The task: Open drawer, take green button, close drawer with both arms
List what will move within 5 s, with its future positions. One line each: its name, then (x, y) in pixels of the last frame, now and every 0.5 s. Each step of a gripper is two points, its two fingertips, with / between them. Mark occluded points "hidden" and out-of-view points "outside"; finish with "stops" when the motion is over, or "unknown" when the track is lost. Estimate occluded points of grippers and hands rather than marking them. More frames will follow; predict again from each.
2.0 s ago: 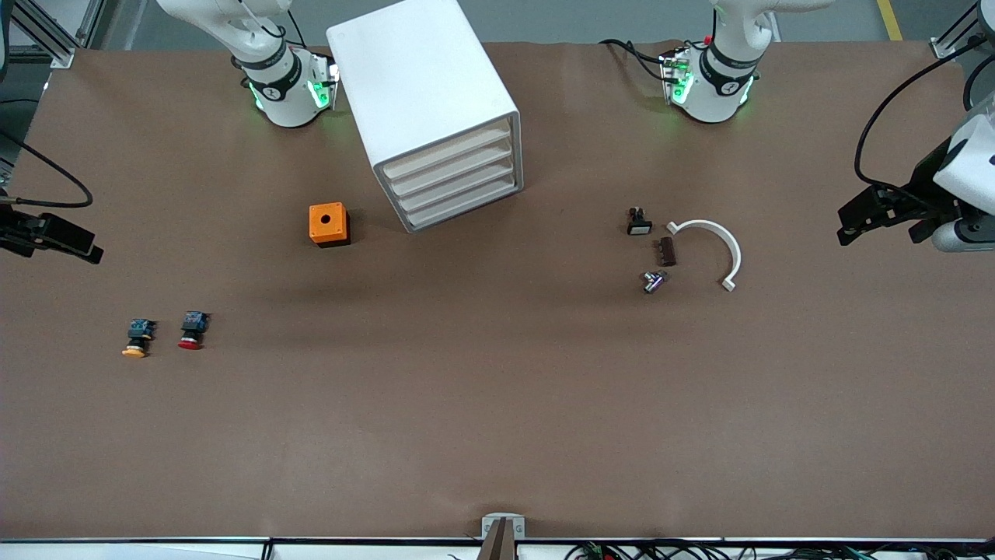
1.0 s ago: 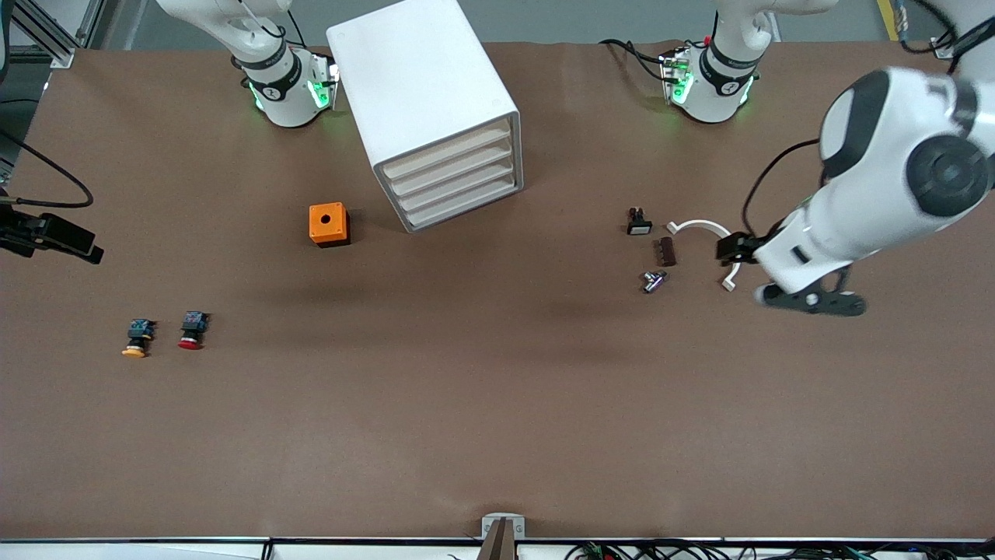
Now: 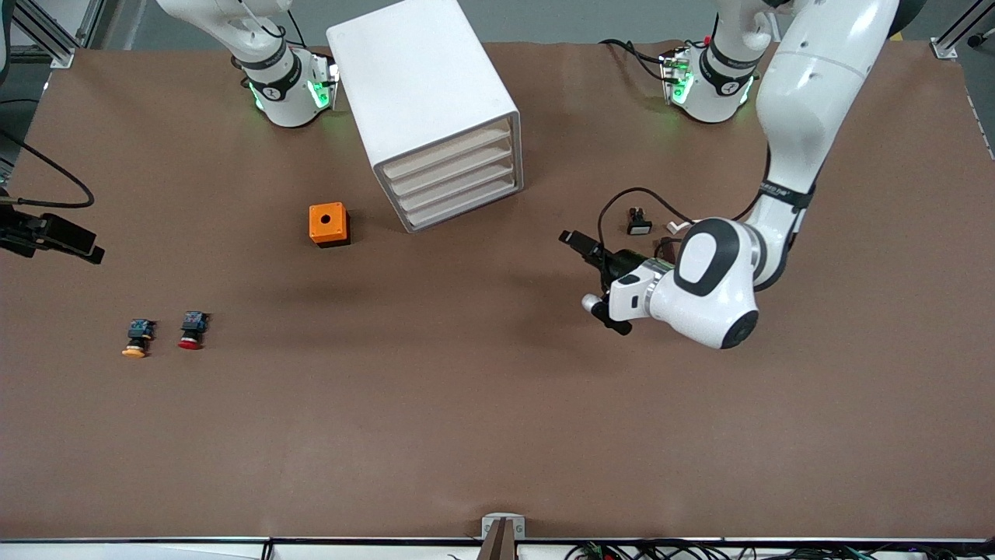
white drawer: (440, 151) (440, 151) (440, 151) (440, 151) (440, 151) (440, 151) (440, 151) (443, 159) (456, 192) (466, 216) (466, 218)
green push button: hidden hidden hidden hidden hidden hidden hidden hidden (460, 214) (469, 236) (471, 238)
robot's left gripper: (561, 237)/(585, 256) (524, 216)/(539, 233) (499, 196)/(508, 217) (477, 183)/(486, 204) (465, 177)/(472, 197) (456, 176)/(461, 190) (456, 181)/(457, 184) (459, 192)/(460, 196) (476, 239)/(477, 242) (485, 259)/(487, 261) (487, 267)/(500, 277)
robot's right gripper: (37, 252)/(99, 258) (37, 252)/(99, 258) (38, 252)/(100, 258) (39, 252)/(101, 258) (40, 252)/(101, 258) (50, 251)/(112, 255) (65, 248)/(127, 251) (85, 246)/(146, 251) (137, 234)/(194, 248) (245, 209)/(297, 234) (358, 206)/(397, 241)

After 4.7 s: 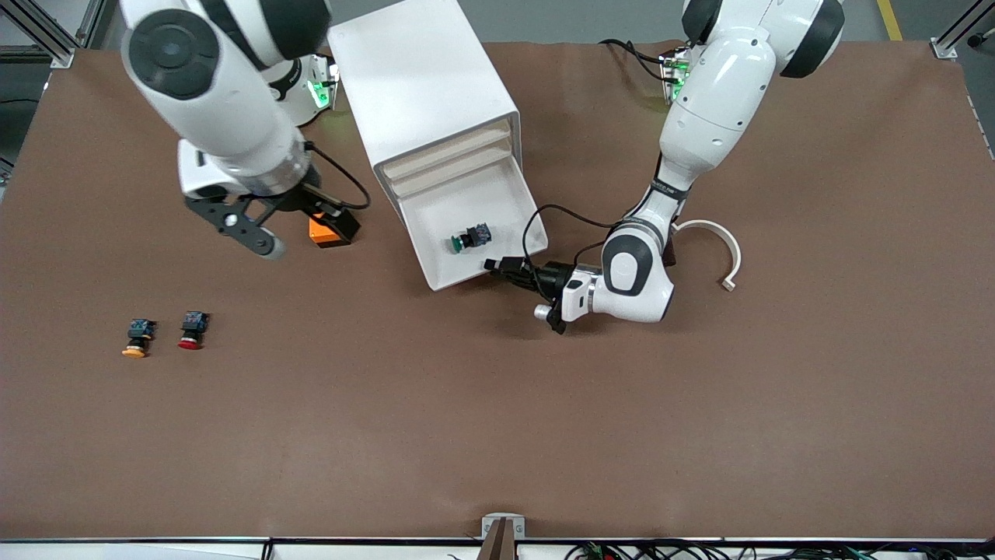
white drawer: (466, 218) (466, 218) (466, 218) (466, 218) (466, 218) (466, 218) (466, 218) (466, 218) (466, 218) (466, 218) (458, 197)
green push button: (471, 238) (471, 238) (471, 238) (471, 238) (471, 238) (471, 238) (471, 238) (471, 240) (403, 243) (302, 247) (255, 276)
robot's left gripper: (484, 265)/(490, 271) (501, 276)/(523, 288) (574, 308)/(606, 323) (616, 325)/(658, 335) (610, 334)/(652, 323) (594, 330)/(633, 315) (564, 321)/(602, 303) (543, 309)/(580, 292) (526, 300)/(564, 284) (507, 287)/(545, 273) (485, 266)/(523, 254)
robot's right gripper: (300, 204)/(347, 234) (396, 209)/(427, 248) (421, 218)/(443, 258) (439, 216)/(461, 254) (448, 226)/(468, 262) (457, 220)/(479, 256) (463, 220)/(484, 252) (471, 229)/(481, 246) (448, 223)/(459, 241) (308, 226)/(329, 240) (208, 270)/(231, 277)

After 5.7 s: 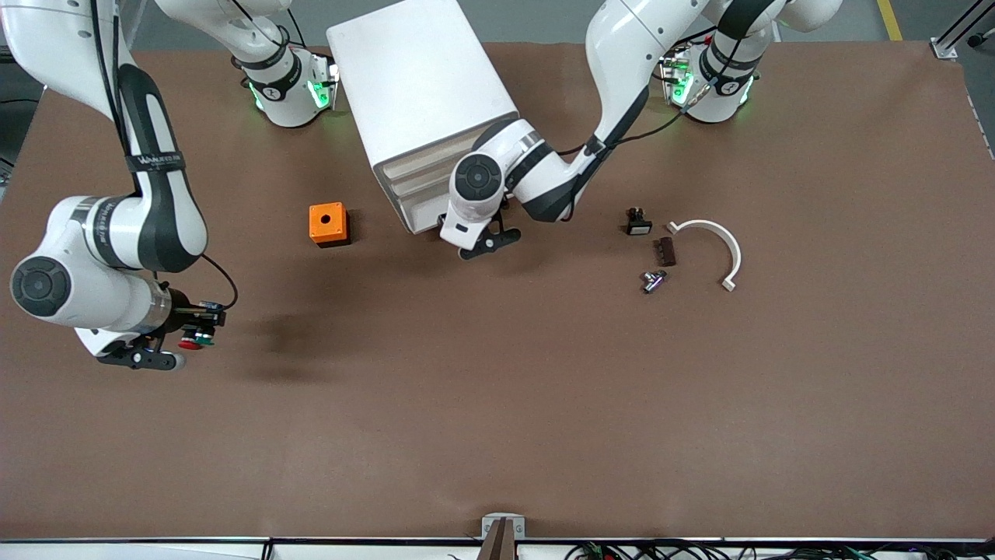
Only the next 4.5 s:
green push button: (205, 325) (222, 327) (238, 330) stops
robot's left gripper: (452, 225)/(489, 211) (437, 210)/(473, 195) (434, 210)/(470, 196) (468, 270)/(506, 255) (564, 317)/(606, 307) (659, 324)/(709, 322) (777, 282)/(837, 282) (784, 210)/(847, 209) (794, 212)/(856, 211) (809, 227)/(872, 224)
robot's right gripper: (200, 318)/(220, 321) (219, 327)/(239, 328) (228, 326)/(247, 327) (231, 330)/(252, 331) (202, 327)/(245, 329) (143, 291)/(191, 295) (54, 258)/(110, 265) (40, 254)/(99, 260) (47, 253)/(106, 259) (48, 244)/(106, 249)

